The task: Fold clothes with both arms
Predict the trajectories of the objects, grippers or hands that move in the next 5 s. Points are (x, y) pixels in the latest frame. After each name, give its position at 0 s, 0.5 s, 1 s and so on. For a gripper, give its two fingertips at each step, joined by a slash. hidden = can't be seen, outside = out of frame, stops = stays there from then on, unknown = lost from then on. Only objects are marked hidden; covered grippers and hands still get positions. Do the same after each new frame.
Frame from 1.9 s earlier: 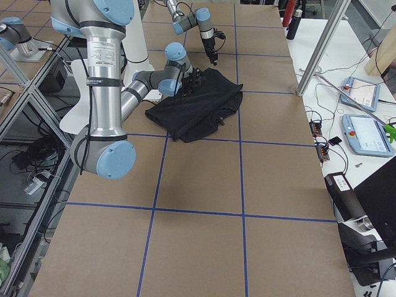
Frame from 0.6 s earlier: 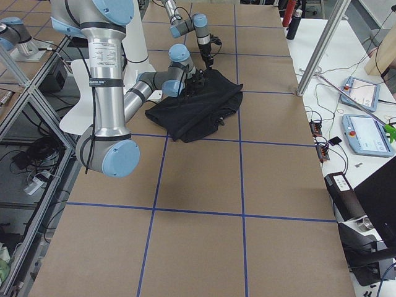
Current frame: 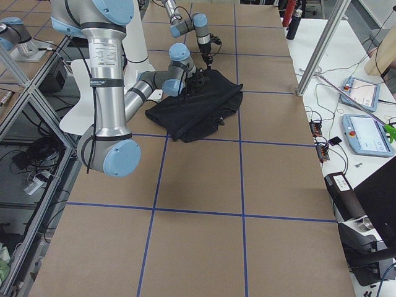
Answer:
black garment: (197, 105) (210, 99) (220, 96) (225, 96) (230, 96) stops
robot's left gripper: (208, 69)/(209, 69) (230, 60)/(230, 60) (255, 66)/(255, 66) (272, 69)/(272, 69) (275, 64)/(277, 65) (257, 52)/(259, 53) (246, 42)/(246, 43) (243, 40)/(244, 42) stops
robot's right gripper: (203, 84)/(191, 95) (203, 83)/(191, 94) (203, 83)/(191, 94) (204, 83)/(192, 94) (207, 85)/(196, 96) (202, 81)/(194, 90) (194, 87)/(193, 95) (189, 93)/(191, 96) (190, 97)/(191, 99) (190, 100)/(191, 100) (191, 101)/(191, 101)

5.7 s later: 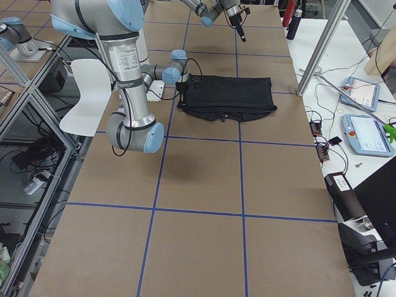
robot's right gripper: (184, 107)/(184, 107) (190, 102)/(189, 107) (193, 100)/(193, 109) (191, 104)/(192, 112) (193, 108)/(195, 115) (195, 112)/(198, 120) (197, 107)/(200, 114) (201, 102)/(204, 108) (201, 104)/(204, 111) (202, 108)/(206, 114) (205, 112)/(208, 119)

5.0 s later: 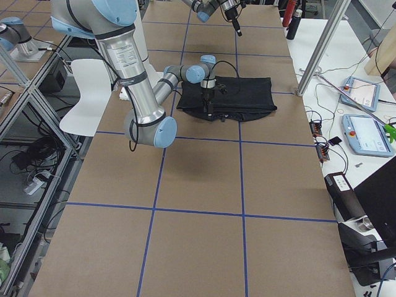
robot's right gripper: (205, 112)/(208, 119) (207, 108)/(210, 115) (213, 102)/(216, 109) (216, 106)/(218, 112) (220, 113)/(224, 119) (223, 115)/(227, 122) (218, 103)/(215, 112) (209, 98)/(199, 107) (202, 100)/(190, 107) (198, 103)/(187, 110) (197, 106)/(186, 112)

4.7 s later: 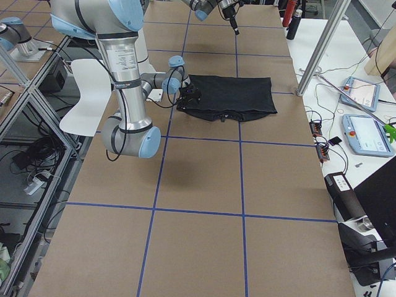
robot's left gripper: (236, 35)/(237, 36) (236, 35)/(237, 35) (236, 35)/(237, 35) (236, 35)/(237, 35) (228, 40)/(231, 38) (206, 58)/(210, 57) (190, 70)/(194, 70) (183, 75)/(186, 75) (182, 77)/(185, 78) stops
robot's right gripper: (197, 104)/(186, 111) (196, 106)/(186, 112) (192, 109)/(190, 110) (191, 108)/(190, 108) stops

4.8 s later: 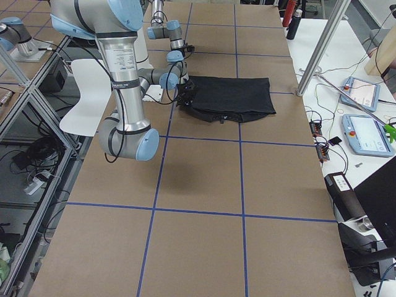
black garment: (227, 99) (230, 99) (232, 99) (236, 98) (240, 98) (243, 98) (246, 98) (248, 98) stops
robot's left gripper: (183, 78)/(183, 78) (186, 74)/(186, 74) (192, 68)/(192, 68) (206, 63)/(206, 63) (222, 60)/(222, 60) (237, 61)/(238, 61) (254, 66)/(254, 66) (269, 68)/(271, 68) (269, 62)/(277, 63) (266, 43)/(273, 44) (259, 23)/(265, 23)
robot's right gripper: (190, 107)/(189, 107) (190, 103)/(189, 104) (193, 100)/(192, 100) (205, 96)/(205, 96) (221, 96)/(221, 96) (234, 98)/(234, 99) (250, 105)/(249, 105) (272, 108)/(267, 110) (270, 94)/(258, 100) (251, 91)/(240, 98) (246, 95)/(244, 97)

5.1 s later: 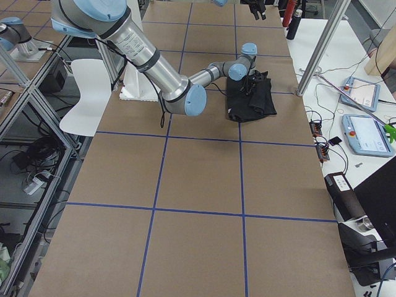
robot's right gripper: (246, 96)/(246, 96) (248, 95)/(248, 95) (247, 94)/(247, 94) (260, 98)/(260, 98) (285, 104)/(285, 104) (273, 92)/(273, 92) (252, 87)/(252, 87) (246, 87)/(246, 87) (255, 91)/(255, 91) (276, 95)/(276, 95) (284, 95)/(284, 95)

